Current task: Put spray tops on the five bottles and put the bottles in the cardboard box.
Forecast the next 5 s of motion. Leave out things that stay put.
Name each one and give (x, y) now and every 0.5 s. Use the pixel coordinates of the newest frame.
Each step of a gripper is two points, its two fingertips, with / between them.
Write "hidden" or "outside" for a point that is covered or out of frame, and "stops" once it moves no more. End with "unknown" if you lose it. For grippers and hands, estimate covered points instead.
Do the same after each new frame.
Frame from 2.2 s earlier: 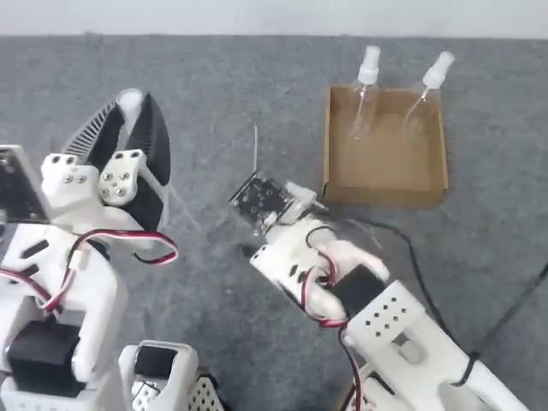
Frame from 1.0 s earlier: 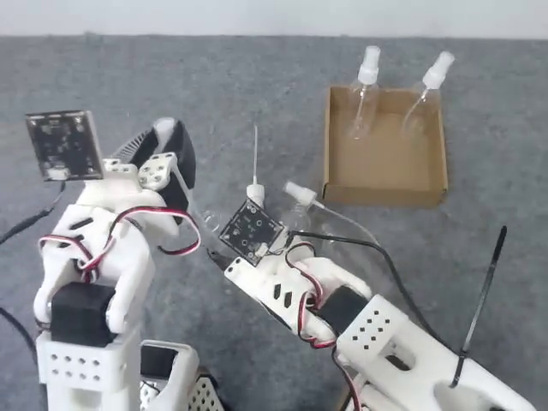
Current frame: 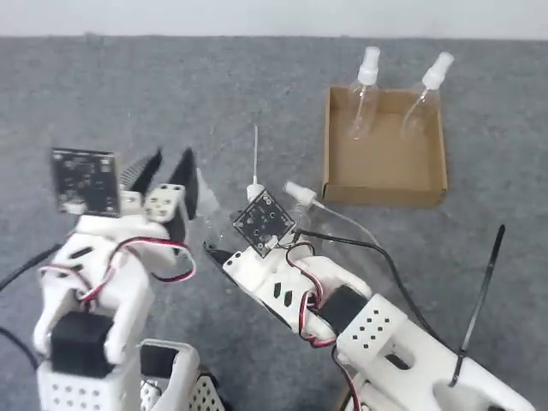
white spray top with tube: (207, 199) (212, 197) (218, 195) (235, 166) (269, 97) (247, 118) (288, 129) (346, 111) (385, 93) (374, 88) (369, 99)
clear plastic bottle: (235, 240) (239, 236) (242, 232) (255, 204) (281, 141) (264, 159) (297, 169) (349, 152) (380, 131) (368, 122) (363, 131)
left gripper: (160, 147)/(189, 146) (162, 149)/(192, 148) (164, 151)/(194, 150) (182, 165)/(218, 169) (224, 195)/(273, 213) (230, 193)/(283, 223) (232, 195)/(286, 224) (224, 195)/(271, 211) (215, 191)/(241, 197) (214, 191)/(219, 192) (214, 192)/(220, 193)
right gripper: (204, 245)/(241, 213) (208, 240)/(245, 210) (212, 235)/(249, 207) (226, 206)/(265, 182) (255, 140)/(297, 124) (240, 165)/(280, 146) (267, 163)/(311, 150) (320, 141)/(364, 133) (358, 114)/(399, 114) (349, 105)/(388, 105) (345, 116)/(384, 114)

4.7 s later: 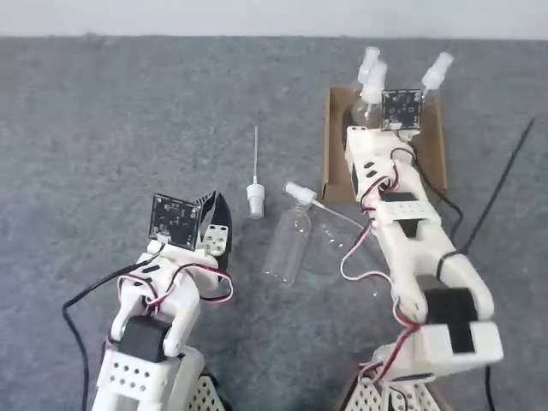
white spray top with tube: (371, 93) (368, 103) (367, 105) (366, 104) (368, 108) (371, 113) stops
clear plastic bottle: (365, 125) (362, 134) (361, 136) (360, 137) (361, 141) (363, 145) (365, 149) (366, 149) (366, 149) hidden (366, 149)
right gripper: (348, 109)/(385, 108) (343, 120)/(382, 119) (342, 120)/(382, 120) (341, 120)/(380, 120) (343, 123)/(381, 123) (345, 126)/(384, 126) (347, 127)/(387, 126) (350, 115)/(391, 115) (356, 101)/(399, 102) (360, 130)/(406, 128) (339, 214)/(380, 198)

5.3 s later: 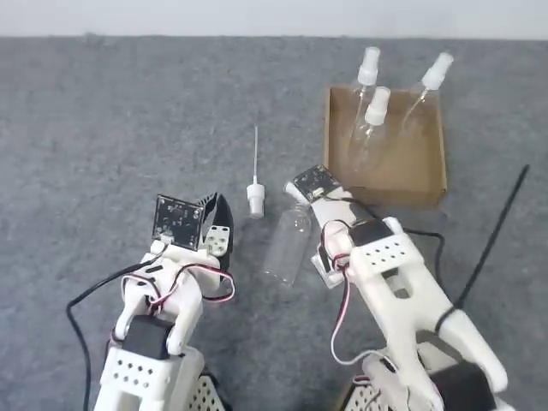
white spray top with tube: (255, 182) (255, 182) (255, 182) (255, 182) (255, 182) (255, 182) (255, 182) (254, 182) (249, 182) (222, 192) (187, 209)
clear plastic bottle: hidden (396, 260) (437, 263) (490, 266) (502, 264) stops
left gripper: (216, 193)/(220, 193) (216, 194)/(221, 196) (218, 193)/(223, 195) (220, 191)/(226, 193) (226, 184)/(233, 186) (235, 163)/(244, 166) (225, 150)/(235, 155) (216, 151)/(226, 155) (229, 155)/(238, 159) (211, 168)/(220, 172) (166, 188)/(179, 191)
right gripper: (320, 255)/(353, 229) (364, 266)/(398, 241) (412, 272)/(449, 247) (461, 278)/(502, 252) (471, 277)/(512, 248) stops

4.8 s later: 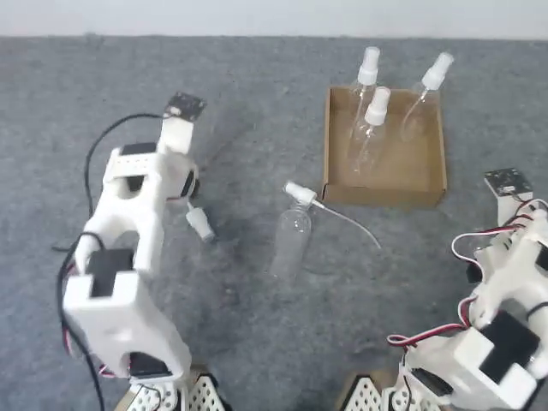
white spray top with tube: (190, 206) (183, 214) (183, 214) (185, 219) (197, 222) (200, 222) (200, 222) (214, 227) (230, 233) (235, 241) (233, 244)
left gripper: (182, 181)/(193, 185) (142, 199)/(158, 199) (179, 209)/(191, 236) (191, 212)/(201, 239) (194, 208)/(207, 230) (199, 202)/(216, 220) (204, 195)/(226, 210) (218, 197)/(241, 209) (233, 201)/(259, 211) (235, 211)/(261, 219) (234, 214)/(259, 223)
right gripper: (470, 278)/(510, 247) (468, 281)/(509, 249) (468, 282)/(508, 249) (468, 283)/(508, 249) (468, 283)/(508, 249) (469, 283)/(508, 250) (470, 284)/(509, 251) (470, 284)/(510, 251) (471, 284)/(510, 251) (471, 284)/(510, 251) (492, 274)/(526, 245)

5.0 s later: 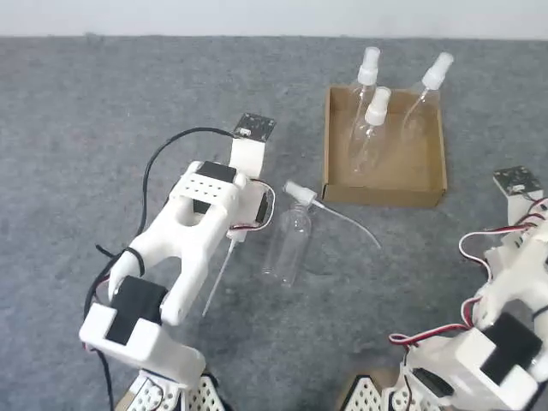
white spray top with tube: (233, 244) (232, 244) (233, 245) (233, 245) (234, 246) (234, 246) (225, 246) (216, 245) (210, 244) (209, 244) (205, 238)
left gripper: (234, 214)/(259, 223) (234, 215)/(260, 225) (235, 216)/(260, 226) (235, 217)/(260, 226) (235, 218)/(260, 226) (235, 218)/(260, 226) (221, 210)/(246, 220) (212, 210)/(237, 221) (211, 217)/(230, 227) (212, 220)/(227, 229) (209, 215)/(223, 222)

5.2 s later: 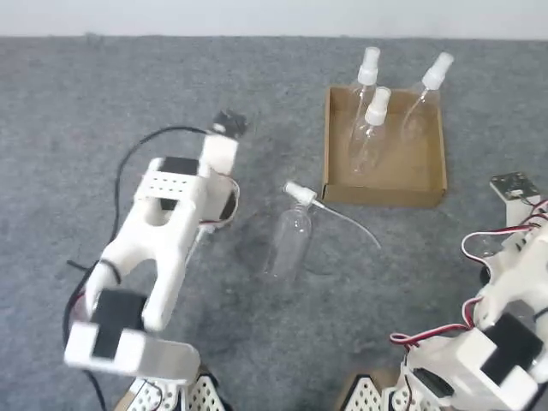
white spray top with tube: (201, 234) (196, 229) (197, 232) (198, 232) (174, 182) (152, 137) (157, 124) (184, 133) (210, 159) (226, 190) (231, 192)
clear plastic bottle: (503, 266) (503, 266) (502, 264) (500, 261) (383, 237) (280, 222) (250, 236) (250, 235) (251, 235) (252, 231) (253, 226)
left gripper: (205, 212)/(220, 218) (194, 206)/(211, 211) (195, 210)/(211, 214) (195, 210)/(211, 214) (160, 151)/(184, 151) (126, 100)/(158, 95) (125, 86)/(156, 79) (158, 95)/(185, 88) (189, 128)/(214, 122) (189, 149)/(216, 145) (167, 128)/(200, 127)
right gripper: (484, 281)/(521, 251) (484, 261)/(517, 231) (470, 268)/(507, 238) (464, 268)/(505, 241) (354, 242)/(392, 213) (253, 226)/(289, 195) (215, 236)/(249, 205) (214, 232)/(245, 202) (216, 234)/(247, 202) (221, 231)/(253, 202) (223, 225)/(257, 201)

